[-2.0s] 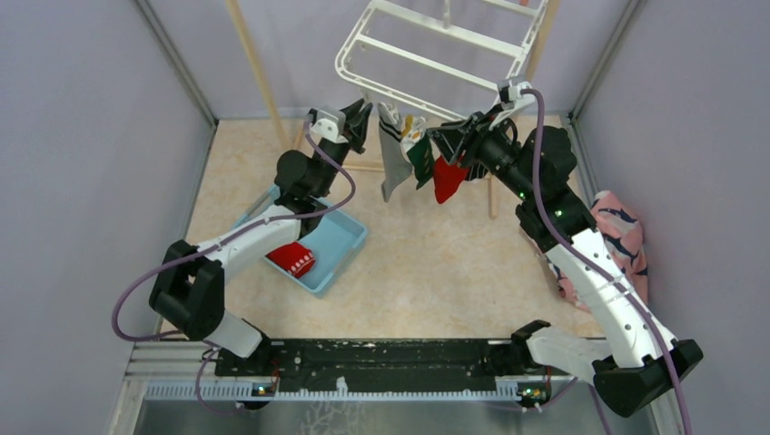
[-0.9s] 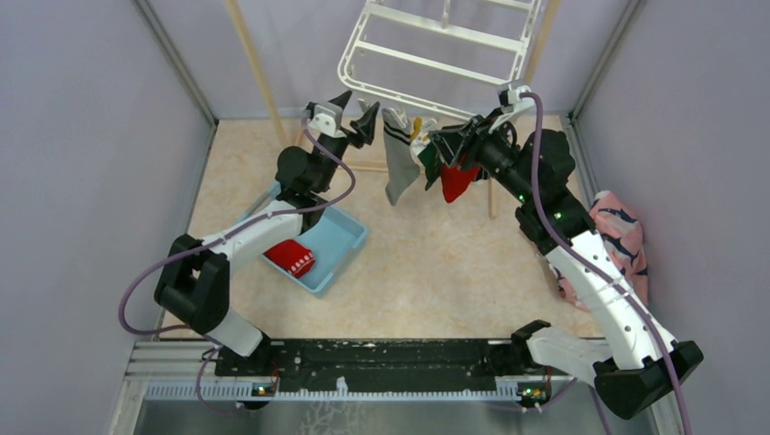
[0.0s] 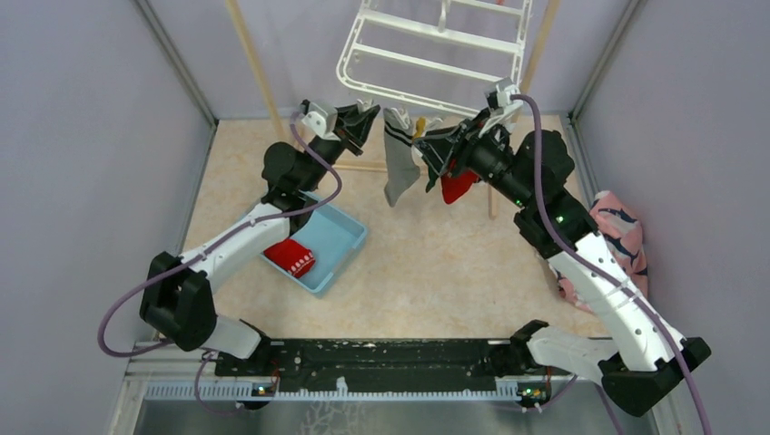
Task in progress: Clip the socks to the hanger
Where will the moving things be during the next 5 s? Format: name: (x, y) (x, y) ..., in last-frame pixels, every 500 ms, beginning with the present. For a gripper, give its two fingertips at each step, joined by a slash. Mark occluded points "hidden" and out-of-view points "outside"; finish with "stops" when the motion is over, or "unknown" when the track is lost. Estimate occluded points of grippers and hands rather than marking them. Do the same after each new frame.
white clip hanger: (437, 43) (437, 42) (429, 43) (421, 42) (412, 41) stops
grey striped sock: (399, 157) (428, 177) (421, 171) (418, 175) (417, 173) (412, 169) (411, 169) (413, 170) stops
green, white and yellow sock: (428, 154) (458, 156) (454, 154) (448, 154) stops
red sock with white trim: (457, 171) hidden (499, 141) (497, 137) (490, 133) (485, 130) (486, 131) (487, 132) stops
left gripper: (373, 105)/(380, 107) (381, 120)/(386, 125) (376, 129)/(380, 136) (372, 130)/(377, 139) (373, 130)/(377, 139) (372, 130)/(377, 140) (372, 130)/(382, 145) (371, 129)/(386, 148) (355, 128)/(375, 145) (368, 128)/(381, 140) (378, 127)/(385, 136)
right gripper: (414, 142)/(433, 172) (372, 142)/(394, 171) (374, 129)/(389, 160) (366, 123)/(384, 154) (364, 123)/(381, 152) (362, 123)/(380, 151) (365, 120)/(382, 146) (368, 118)/(384, 142) stops

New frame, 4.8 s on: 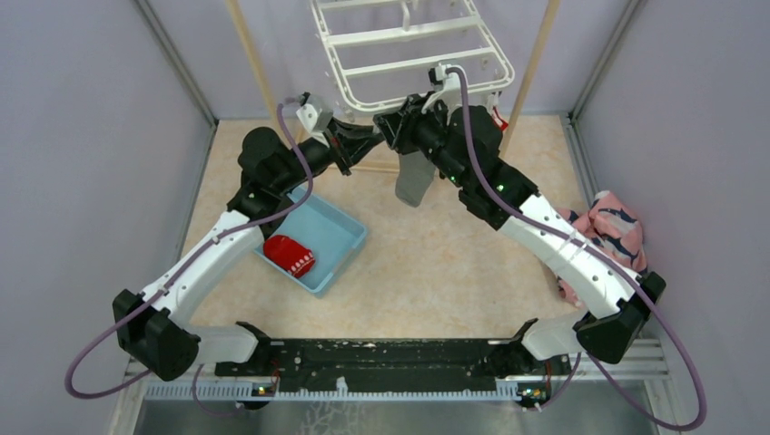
red patterned sock: (290, 256) (290, 256) (290, 256) (290, 256) (290, 256) (290, 256) (290, 256) (290, 260) (294, 261) (306, 228) (328, 219)
white clip hanger: (409, 41) (409, 41) (408, 40) (413, 39) (424, 39) (430, 40) stops
light blue bin: (303, 242) (303, 242) (303, 242) (303, 242) (303, 242) (303, 242) (303, 242) (300, 246) (294, 254) stops
left gripper: (378, 127)/(385, 136) (379, 127)/(385, 136) (376, 128)/(382, 137) (378, 129)/(384, 138) (363, 126)/(380, 139) (329, 135)/(358, 159) (315, 192)/(332, 206) (298, 249)/(309, 243) (291, 260)/(300, 256) (304, 224)/(312, 221) (327, 208)/(332, 210)

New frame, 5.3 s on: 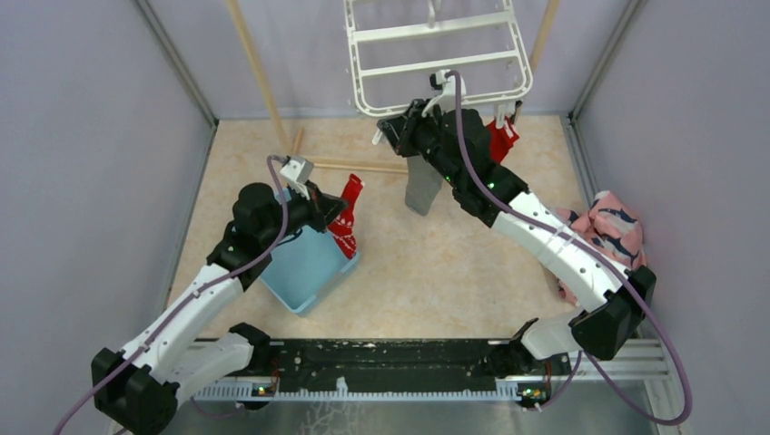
red patterned sock: (344, 219) (360, 200) (366, 187) (370, 182) (373, 180) (373, 178) (371, 172) (371, 170) (368, 163) (377, 163) (383, 158)
left gripper: (344, 202)/(347, 207) (358, 185)/(359, 190) (365, 170)/(366, 175) (368, 163)/(369, 168) (369, 160)/(371, 165) (369, 156)/(371, 161) (373, 147)/(374, 152) (372, 145)/(373, 149) (369, 140)/(371, 147) (361, 138)/(373, 153) (344, 161)/(366, 176)
right gripper: (378, 121)/(384, 132) (378, 121)/(384, 132) (378, 121)/(384, 132) (378, 121)/(384, 132) (378, 121)/(384, 132) (378, 121)/(384, 132) (378, 121)/(384, 132) (379, 121)/(385, 133) (377, 123)/(389, 148) (385, 130)/(397, 158) (406, 147)/(418, 176)

